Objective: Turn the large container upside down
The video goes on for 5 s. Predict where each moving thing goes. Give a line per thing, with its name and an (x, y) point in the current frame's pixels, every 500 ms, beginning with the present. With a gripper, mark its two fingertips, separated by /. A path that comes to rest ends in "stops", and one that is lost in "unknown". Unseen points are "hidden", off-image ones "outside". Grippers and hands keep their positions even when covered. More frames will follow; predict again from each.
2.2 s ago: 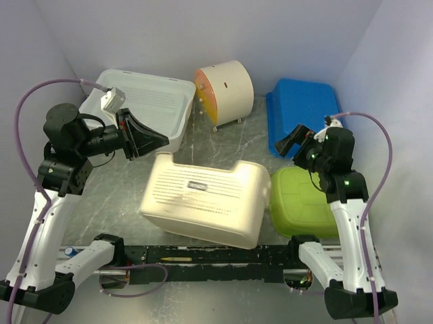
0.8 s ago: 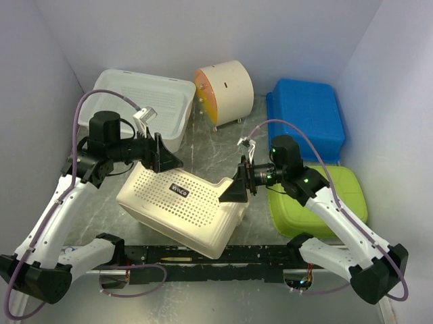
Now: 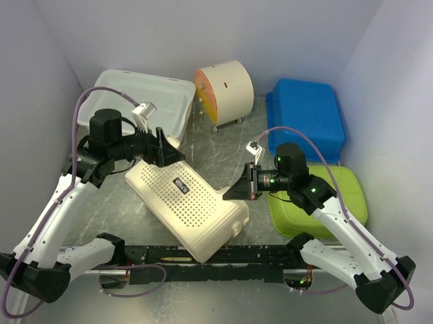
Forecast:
large cream laundry basket: (188, 200) (200, 180) (206, 172) (210, 170) (217, 161) (220, 154) (220, 164) (220, 167) (226, 169) (235, 172) (235, 173)
robot's left gripper: (172, 151)/(184, 156) (155, 140)/(172, 141) (163, 162)/(177, 157) (178, 159)/(185, 154) (191, 149)/(198, 144) (217, 135)/(226, 132) (241, 164)/(249, 164) (173, 136)/(191, 134) (180, 170)/(196, 168) (198, 181)/(211, 182) (180, 166)/(196, 166)
robot's right gripper: (225, 195)/(226, 195) (233, 182)/(233, 183) (238, 180)/(238, 181) (240, 178)/(241, 178) (245, 175)/(245, 175) (246, 185)/(246, 186) (253, 185)/(263, 196) (269, 161)/(284, 168) (266, 154)/(281, 159) (272, 146)/(288, 151) (269, 142)/(287, 149)

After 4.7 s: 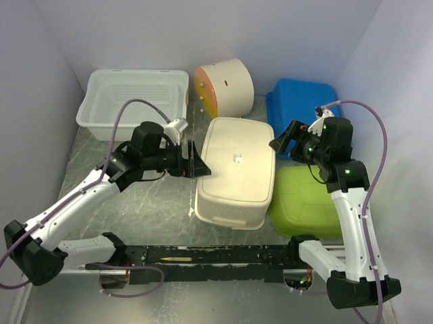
white perforated basket: (135, 101) (135, 101) (135, 101) (135, 101) (135, 101) (135, 101) (134, 100) (134, 100) (145, 88) (137, 73) (158, 159)
robot's left gripper: (195, 170)/(210, 172) (191, 186)/(204, 185) (188, 165)/(204, 167) (156, 120)/(176, 114) (150, 101)/(171, 96) (158, 108)/(177, 107) (165, 114)/(182, 115) (175, 116)/(177, 116) (167, 84)/(170, 84) (136, 79)/(139, 79) (155, 155)/(157, 154)
robot's right gripper: (271, 143)/(289, 149) (268, 142)/(287, 150) (270, 142)/(290, 150) (270, 140)/(291, 148) (275, 141)/(299, 148) (282, 139)/(306, 144) (282, 137)/(307, 143) (283, 137)/(308, 143) (284, 139)/(309, 144) (280, 142)/(304, 147) (279, 141)/(303, 145)

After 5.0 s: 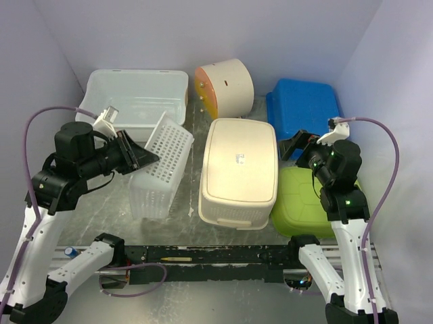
white perforated basket: (160, 167) (161, 173) (159, 176) (154, 173) (140, 175) (147, 174) (168, 174) (169, 175) (160, 174) (150, 181) (141, 201)
robot's left gripper: (155, 157)/(158, 156) (158, 157)/(161, 156) (151, 159)/(153, 157) (148, 161)/(150, 159) (138, 168)/(141, 166) (151, 163)/(153, 162) (165, 159)/(165, 156) (156, 164)/(158, 161) (128, 173)/(142, 159) (103, 180)/(125, 164) (70, 159)/(99, 144)
robot's right gripper: (279, 141)/(303, 145) (278, 143)/(301, 147) (275, 141)/(298, 145) (270, 144)/(293, 146) (268, 145)/(292, 147) (267, 145)/(291, 147) (264, 141)/(286, 143) (262, 139)/(284, 141) stops

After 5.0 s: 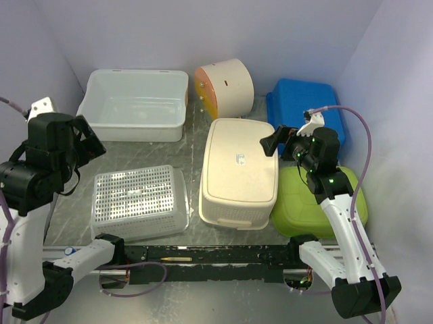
white plastic tub: (134, 105) (134, 105) (134, 105) (134, 107) (136, 111) (137, 112) (137, 110) (142, 104) (164, 85) (153, 86) (129, 87)
robot's left gripper: (68, 156)/(98, 142) (111, 131)/(134, 122) (123, 133)/(137, 119) (131, 129)/(134, 126) (120, 127)/(134, 114) (167, 101)/(187, 103) (182, 123)/(188, 124) (181, 104)/(182, 103) (157, 60)/(158, 59) (123, 68)/(122, 67) (92, 80)/(91, 79)
robot's right gripper: (261, 140)/(284, 142) (262, 141)/(284, 143) (263, 145)/(286, 148) (262, 146)/(284, 149) (261, 145)/(282, 149) (263, 147)/(284, 152) (265, 146)/(287, 151) (267, 143)/(289, 148) stops

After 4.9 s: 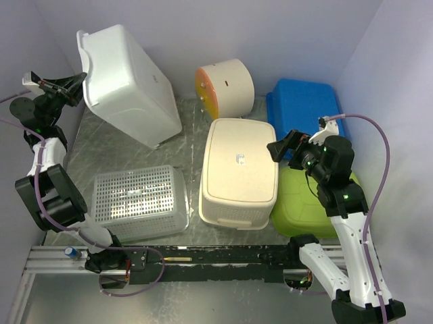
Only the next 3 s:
white plastic tub: (129, 86) (135, 91) (130, 99) (128, 121) (125, 127) stops
robot's left gripper: (91, 78)/(90, 77) (93, 93)/(91, 84) (84, 109)/(89, 92) (71, 113)/(82, 97) (91, 102)/(110, 92) (140, 139)/(164, 139) (130, 152)/(155, 153)
robot's right gripper: (269, 145)/(291, 150) (270, 144)/(292, 150) (269, 146)/(291, 151) (269, 147)/(290, 152) (267, 146)/(288, 152) (296, 128)/(322, 142) (315, 136)/(341, 153)

